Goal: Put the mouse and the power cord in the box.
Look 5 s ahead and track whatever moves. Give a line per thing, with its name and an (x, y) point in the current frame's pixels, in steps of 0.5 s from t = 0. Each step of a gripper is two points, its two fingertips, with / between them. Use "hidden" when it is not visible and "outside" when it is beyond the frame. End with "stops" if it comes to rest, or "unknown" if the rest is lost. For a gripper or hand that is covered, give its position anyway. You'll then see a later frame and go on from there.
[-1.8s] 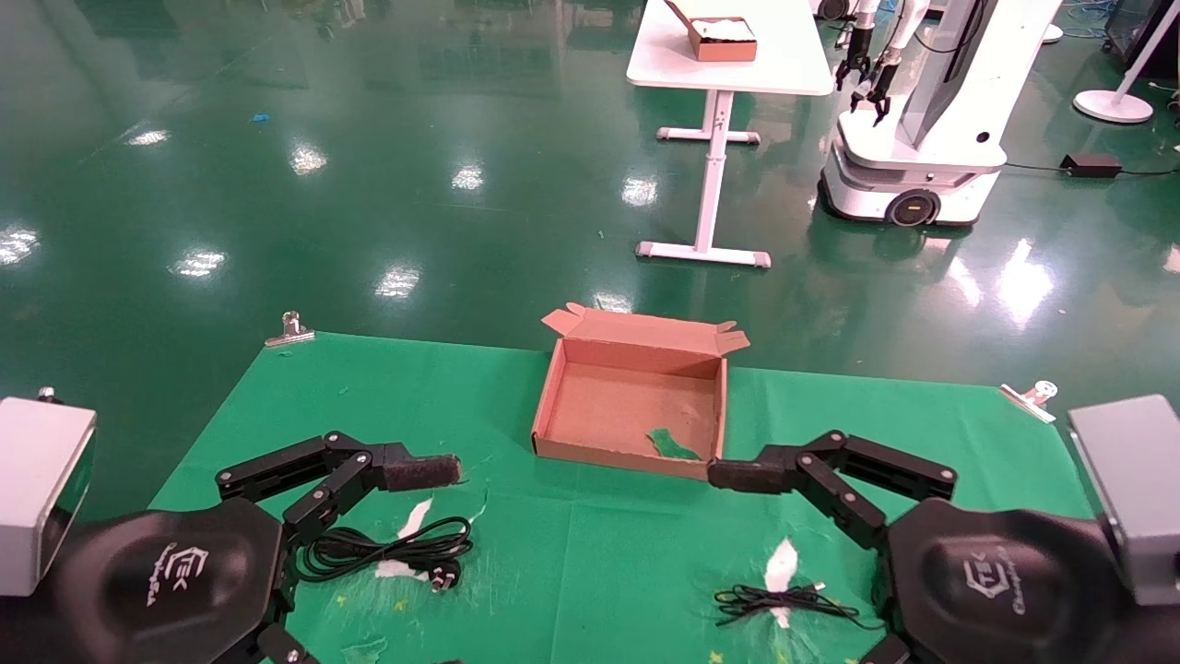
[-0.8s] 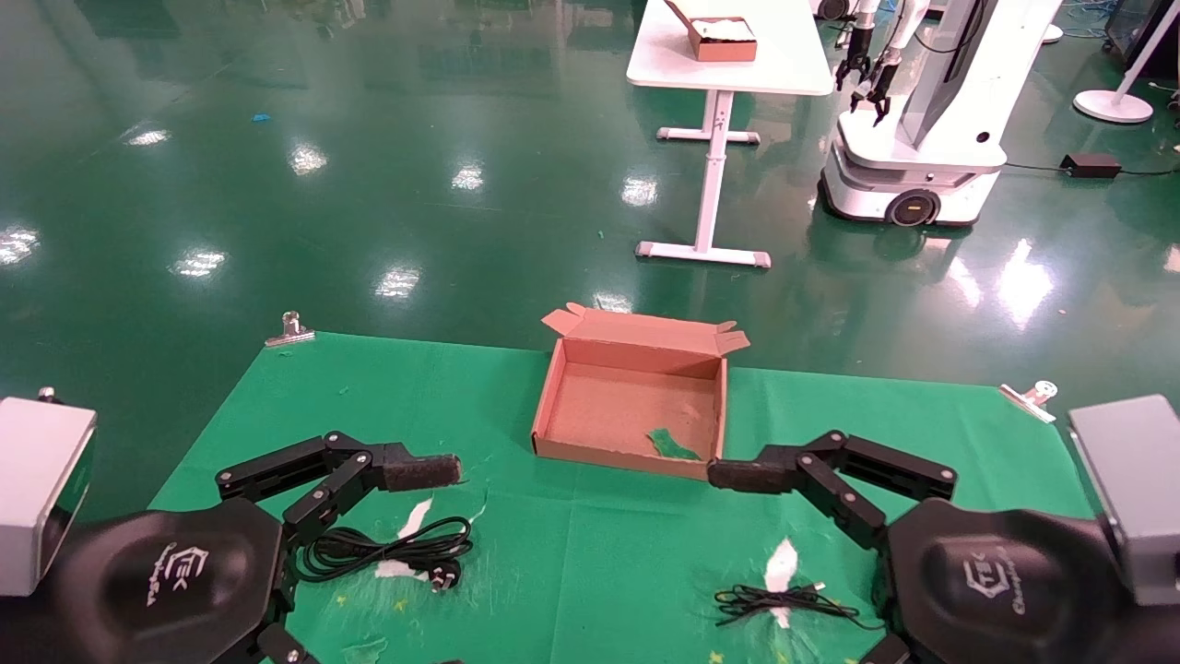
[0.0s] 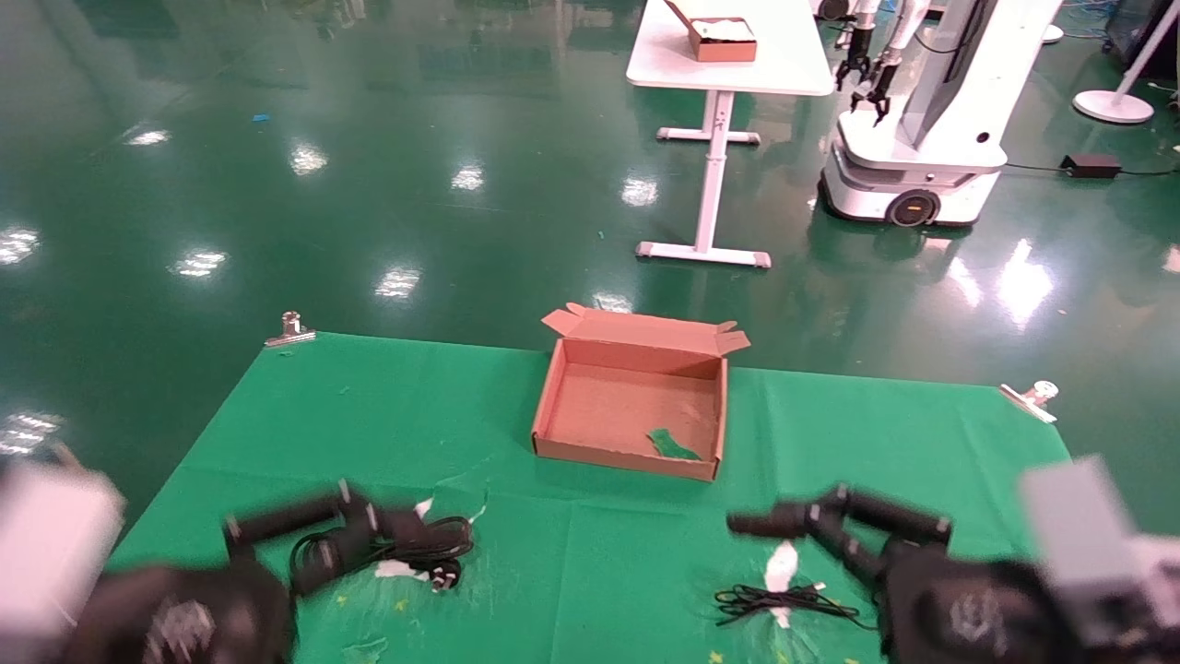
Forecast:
robot's left gripper: outside/(458, 590) outside/(404, 621) outside/(397, 587) (396, 586)/(397, 513) (381, 565)/(380, 496) stops
robot's right gripper: outside/(748, 537) outside/(779, 606) outside/(776, 598) outside/(790, 585) outside/(793, 592) outside/(800, 611) outside/(835, 644) (819, 659)/(801, 573) (779, 622)/(766, 545) (786, 620)/(775, 546) (785, 619)/(775, 548)

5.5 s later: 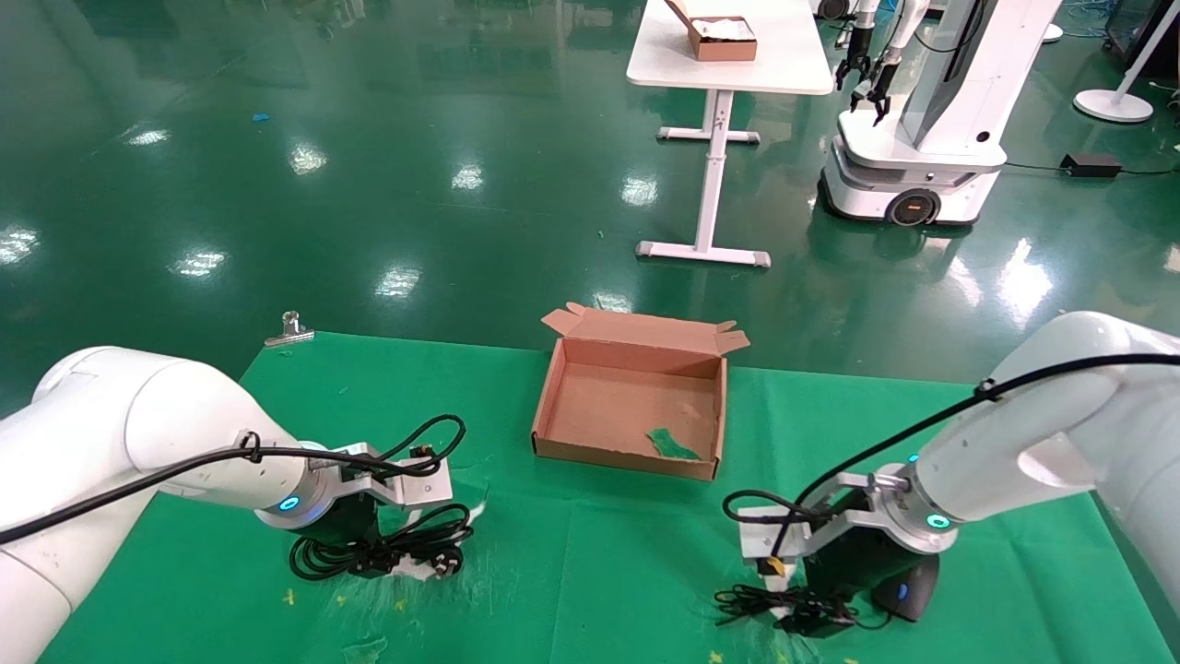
black coiled power cord: (387, 546) (383, 539) (380, 533) (488, 459) (595, 385) (657, 340) (639, 388) (631, 421) stops
black wired mouse: (874, 579) (872, 577) (870, 575) (881, 510) (891, 444) (914, 408) (910, 398) (815, 369) (666, 349) (597, 378) (601, 410)
robot's left gripper: (391, 557)/(390, 509) (393, 543)/(392, 523) (391, 532)/(391, 522) (474, 453)/(473, 444) (602, 377)/(601, 368) (636, 339)/(635, 330) (620, 331)/(618, 311) (476, 271)/(459, 232) (420, 270)/(389, 213) stops
robot's right gripper: (780, 611)/(772, 556) (774, 596)/(771, 572) (775, 564)/(774, 557) (809, 458)/(809, 452) (874, 374)/(874, 368) (914, 341)/(915, 335) (892, 318)/(892, 312) (805, 295)/(805, 289) (632, 282)/(631, 276) (573, 326)/(572, 321) (609, 359)/(608, 353)

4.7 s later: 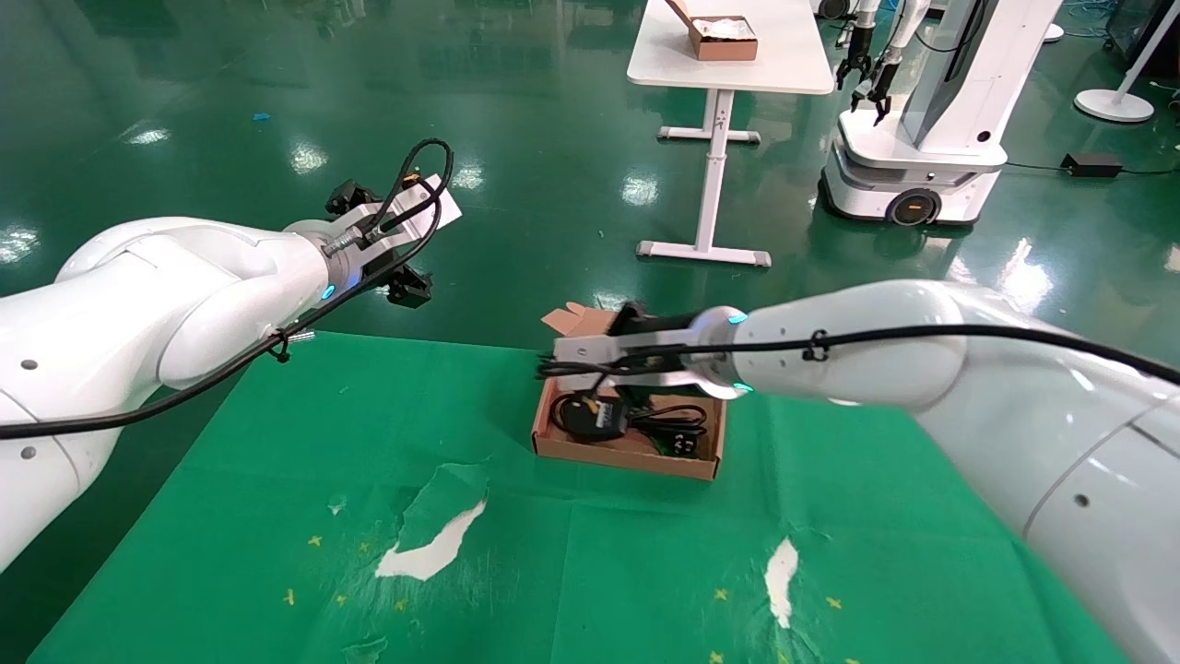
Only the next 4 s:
black wired mouse: (594, 400) (607, 417) stops
robot's left gripper: (420, 272)/(386, 211) (420, 272)/(386, 211) (420, 272)/(386, 211) (420, 273)/(386, 212) (435, 367)/(397, 314) (486, 485)/(446, 438) (528, 536)/(492, 479) (504, 583)/(484, 477) outside/(431, 503)
robot's right gripper: (592, 348)/(592, 343) (609, 360)/(608, 351) (606, 376)/(605, 349) (589, 450)/(599, 395) (580, 493)/(608, 419) (612, 515)/(643, 425) (691, 595)/(709, 457) (720, 635)/(729, 476) (722, 638)/(730, 477)

